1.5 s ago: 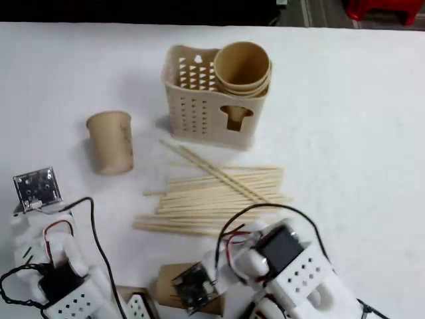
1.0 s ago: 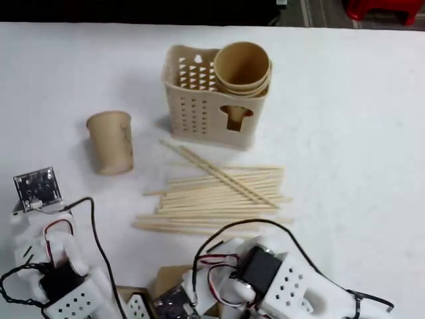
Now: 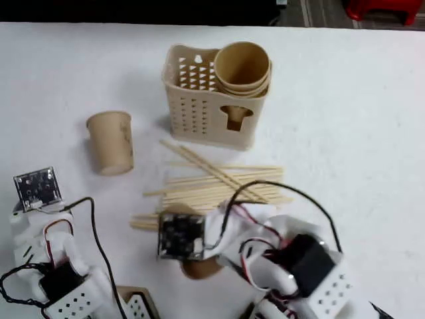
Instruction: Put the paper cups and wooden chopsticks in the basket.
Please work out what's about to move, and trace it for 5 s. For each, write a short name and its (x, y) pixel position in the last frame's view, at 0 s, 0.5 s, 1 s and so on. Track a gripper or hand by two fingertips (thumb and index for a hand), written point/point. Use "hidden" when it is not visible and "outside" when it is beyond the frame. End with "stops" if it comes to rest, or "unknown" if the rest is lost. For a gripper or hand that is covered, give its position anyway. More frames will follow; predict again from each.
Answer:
brown paper cup: (192, 243) (207, 169) (221, 95) (229, 66) (236, 71) (247, 80) (252, 84) (238, 78) stops
beige plastic basket: (215, 97) (215, 97) (215, 97) (215, 97) (215, 97) (220, 96) (223, 95) (214, 94) stops
stack of paper cups: (240, 84) (240, 84) (240, 84) (240, 84) (240, 84) (246, 87) (251, 91) (237, 86) stops
left gripper: (35, 203)/(42, 201) (35, 203)/(42, 201) (35, 203)/(42, 201) (35, 203)/(42, 201) (35, 203)/(42, 201) (37, 202)/(46, 200) (41, 200)/(50, 198) (47, 195)/(65, 191) (63, 184)/(98, 177) (76, 170)/(118, 174) (85, 141)/(126, 145)
right gripper: (198, 237)/(200, 230) (222, 156)/(226, 150) (246, 75)/(252, 69) (252, 42)/(260, 38) (257, 26)/(271, 27) (259, 37)/(276, 37) (254, 64)/(269, 59) (241, 85)/(257, 80) (237, 131)/(250, 127) (253, 137)/(263, 137) (256, 135)/(263, 135)

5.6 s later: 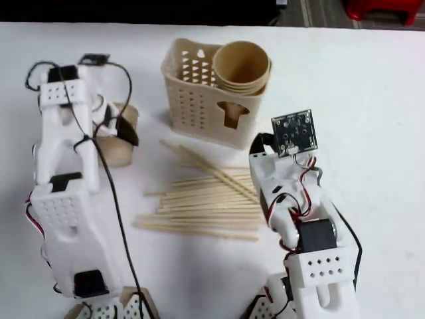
brown paper cup: (117, 135) (129, 93) (174, 37) (227, 33) (257, 34) (240, 39) (213, 36) (205, 33) stops
left gripper: (98, 140)/(137, 145) (109, 106)/(154, 106) (151, 66)/(207, 58) (201, 62)/(257, 65) (228, 59)/(283, 68) (209, 59)/(267, 64) (159, 59)/(227, 61) (75, 66)/(149, 61) (37, 91)/(101, 81) (50, 107)/(108, 98) (57, 120)/(112, 112)
right gripper: (259, 134)/(266, 134) (267, 131)/(274, 132) (288, 125)/(294, 126) (288, 125)/(294, 126) (288, 125)/(294, 126) (299, 122)/(305, 123) (318, 117)/(325, 118) (319, 117)/(329, 118) (308, 118)/(319, 119) (297, 112)/(308, 113) (285, 98)/(297, 98)

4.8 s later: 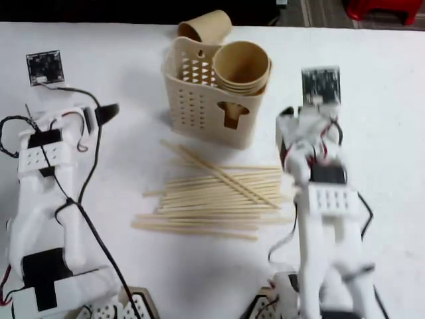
brown paper cup: (238, 78) (236, 77) (209, 79) (175, 95) stops
beige plastic basket: (214, 94) (213, 93) (190, 93) (165, 100) stops
stack of paper cups: (237, 86) (236, 85) (209, 87) (176, 103) stops
wooden chopstick: (212, 173) (212, 173) (212, 174) (208, 180) (203, 183) stops
left gripper: (64, 114)/(118, 107) (47, 129)/(103, 120) (42, 139)/(98, 129) (44, 143)/(100, 134) (45, 144)/(101, 135) (47, 147)/(102, 139) (45, 145)/(96, 138) (36, 140)/(68, 132) (42, 142)/(57, 134) (53, 156)/(62, 148) (68, 172)/(76, 165)
right gripper: (290, 108)/(302, 108) (278, 84)/(289, 83) (244, 80)/(254, 77) (210, 84)/(220, 80) (212, 70)/(222, 66) (202, 69)/(213, 64) (205, 70)/(217, 65) (221, 66)/(233, 62) (238, 61)/(250, 58) (252, 65)/(264, 61) (266, 96)/(278, 92)

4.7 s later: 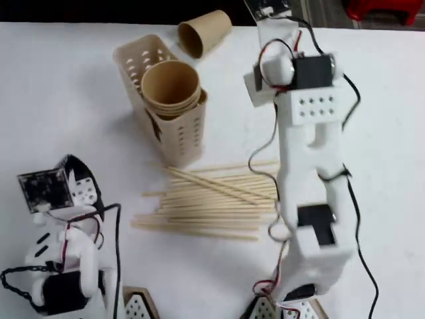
brown paper cup: (205, 34) (205, 34) (205, 34) (205, 34) (205, 34) (205, 34) hidden (238, 151) (233, 163) (231, 169) (232, 169)
left gripper: (60, 165)/(68, 156) (73, 177)/(81, 171) (86, 189)/(94, 186) (96, 198)/(105, 198) stops
right gripper: (256, 68)/(269, 64) (272, 114)/(284, 112) (287, 160)/(298, 159) (300, 198)/(310, 198) (300, 203)/(309, 203) (302, 205)/(309, 206) (302, 205)/(309, 206) (300, 204)/(308, 205) (295, 192)/(309, 184) (273, 183)/(290, 172) (244, 179)/(259, 168)
hand on the left: outside outside outside outside (147, 53)/(153, 30) (177, 42)/(173, 25) outside (232, 159)/(243, 129) (100, 202)/(126, 183) outside outside

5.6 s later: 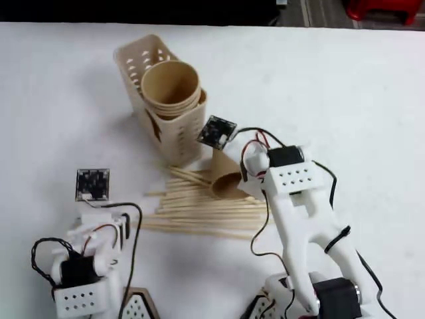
brown paper cup: (172, 94) (172, 94) (172, 94) (172, 94) (172, 94) (172, 94) (172, 94) (172, 94) (172, 94) (172, 94) (179, 84)
brown paper cup: (232, 167) (237, 163) (242, 160) (247, 148) (222, 113) (182, 81) (169, 80) (171, 88) (171, 88) (171, 88) (179, 79)
beige plastic basket: (163, 101) (163, 101) (163, 101) (163, 101) (163, 101) (163, 101) (163, 101) (163, 101) (163, 101) (163, 101) (167, 92)
stack of paper cups: (173, 101) (173, 101) (173, 101) (173, 101) (173, 101) (173, 101) (173, 101) (173, 101) (173, 101) (173, 101) (180, 92)
right gripper: (243, 174)/(252, 168) (249, 164)/(257, 158) (255, 153)/(263, 148) (263, 138)/(270, 132) (246, 92)/(254, 88) (206, 56)/(215, 53) (186, 42)/(202, 42) (186, 53)/(209, 51) (178, 130)/(192, 121) (171, 162)/(182, 152) (179, 155)/(189, 145)

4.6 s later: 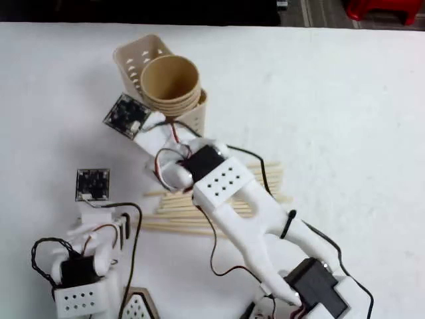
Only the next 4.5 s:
brown paper cup: (172, 94) (181, 82) (182, 77) (179, 80) (186, 76) (194, 71) (200, 67) (200, 67) (200, 67) (198, 73)
brown paper cup: (171, 88) (180, 77) (182, 72) (179, 75) (185, 71) (193, 66) (200, 62) (200, 62) (200, 62) (198, 68)
beige plastic basket: (163, 101) (168, 90) (169, 85) (167, 87) (171, 84) (176, 81) (180, 78) (180, 78) (180, 78) (179, 85)
stack of paper cups: (173, 101) (182, 90) (183, 85) (180, 88) (186, 84) (194, 79) (200, 75) (200, 75) (200, 75) (198, 80)
right gripper: (170, 166)/(181, 156) (181, 152)/(191, 142) (181, 150)/(191, 141) (172, 156)/(182, 147) (178, 147)/(187, 137) (187, 144)/(194, 131) (186, 131)/(192, 114) (144, 79)/(157, 56) (132, 73)/(145, 52) (139, 75)/(147, 55)

